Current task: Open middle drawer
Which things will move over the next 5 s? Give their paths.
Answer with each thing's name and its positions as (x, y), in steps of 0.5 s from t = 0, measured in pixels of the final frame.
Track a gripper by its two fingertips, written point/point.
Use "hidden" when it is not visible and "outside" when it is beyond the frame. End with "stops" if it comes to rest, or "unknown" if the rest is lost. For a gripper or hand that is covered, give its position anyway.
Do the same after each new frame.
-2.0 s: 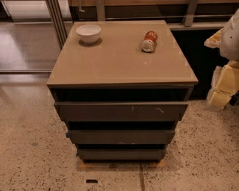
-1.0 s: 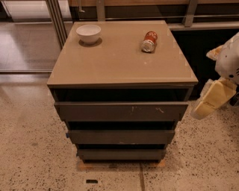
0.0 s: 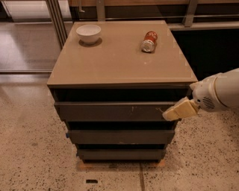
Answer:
robot gripper: (164, 116)/(190, 86) (168, 108)/(180, 94) (174, 103)/(177, 101) (165, 120)/(167, 118) (153, 141)/(155, 140) (151, 135)/(153, 133) (151, 134)/(153, 133) (149, 138)/(151, 137) (145, 135)/(147, 134) (146, 129)/(148, 128) (147, 125)/(149, 123)

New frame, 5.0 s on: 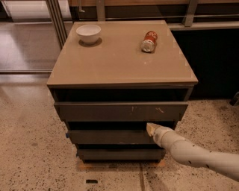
dark gray drawer: (121, 134) (121, 134) (121, 134) (121, 134) (121, 134) (121, 134) (121, 135) (121, 135) (121, 135) (121, 137) (121, 139)
robot gripper: (147, 125)/(149, 123) (147, 126)/(149, 125) (148, 129)/(149, 127) (147, 129)/(148, 127) (146, 128)/(148, 126) (146, 127)/(148, 125) (146, 128)/(148, 126) (146, 130)/(147, 127) (143, 130)/(145, 128) (141, 134)/(142, 132) (140, 136)/(141, 134)

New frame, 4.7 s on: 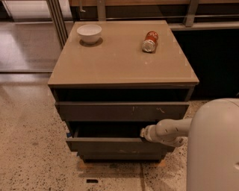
dark gray drawer: (121, 138) (122, 139) (122, 141) (121, 141) (121, 141) (121, 141) (121, 142) (121, 145) (121, 147) (121, 150) (121, 151)
robot gripper: (140, 135)/(141, 133) (140, 136)/(141, 134) (139, 137)/(140, 135) (147, 139)/(148, 136) (149, 139)/(150, 136) (148, 138)/(150, 136) (149, 140)/(150, 138) (149, 144)/(150, 141) (148, 148)/(149, 146) (147, 152)/(148, 150) (147, 155)/(148, 153)

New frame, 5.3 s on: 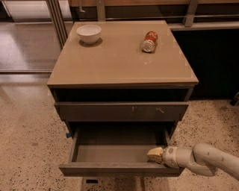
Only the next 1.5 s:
robot gripper: (147, 156)/(148, 154) (147, 156)/(148, 154) (145, 157)/(143, 149) (145, 160)/(143, 140)

